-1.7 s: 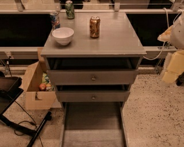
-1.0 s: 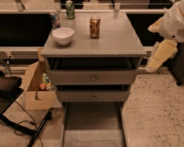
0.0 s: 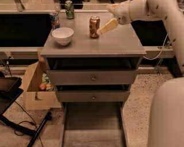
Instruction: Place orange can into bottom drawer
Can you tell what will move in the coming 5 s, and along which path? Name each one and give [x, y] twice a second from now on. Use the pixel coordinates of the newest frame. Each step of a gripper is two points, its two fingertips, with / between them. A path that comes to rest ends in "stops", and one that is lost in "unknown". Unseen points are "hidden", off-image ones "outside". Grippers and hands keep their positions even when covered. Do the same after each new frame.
orange can: [95, 27] [95, 27] [95, 27] [95, 27] [94, 27] [93, 27] [92, 26] [93, 20] [106, 8] hidden hidden
robot gripper: [98, 33]/[107, 7] [94, 25]/[107, 4] [90, 24]/[105, 7] [87, 26]/[102, 13] [85, 26]/[98, 16] [85, 25]/[95, 18] [85, 24]/[93, 17] [85, 18]/[94, 10] outside outside outside

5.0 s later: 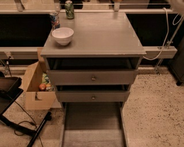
orange can: hidden [127, 41] [125, 62] [121, 83] [117, 85] [107, 95] [98, 105] [91, 114] [90, 117] [81, 119] [75, 120]
robot gripper: outside [118, 37]/[135, 28] [116, 58]/[131, 50] [113, 81]/[125, 73] [109, 83]/[120, 75] [100, 93]/[109, 85] [91, 104]/[100, 96] [86, 113]/[93, 105] [84, 116]/[92, 108] [75, 120]/[81, 111] [70, 122]/[75, 113]

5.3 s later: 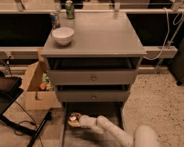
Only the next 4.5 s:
robot gripper: [68, 122]/[73, 113] [68, 122]/[73, 113] [68, 122]/[73, 114] [67, 125]/[73, 113] [66, 131]/[75, 109] [68, 131]/[77, 109] [75, 132]/[82, 109] [87, 136]/[92, 112] [95, 139]/[101, 112] [98, 139]/[105, 113]

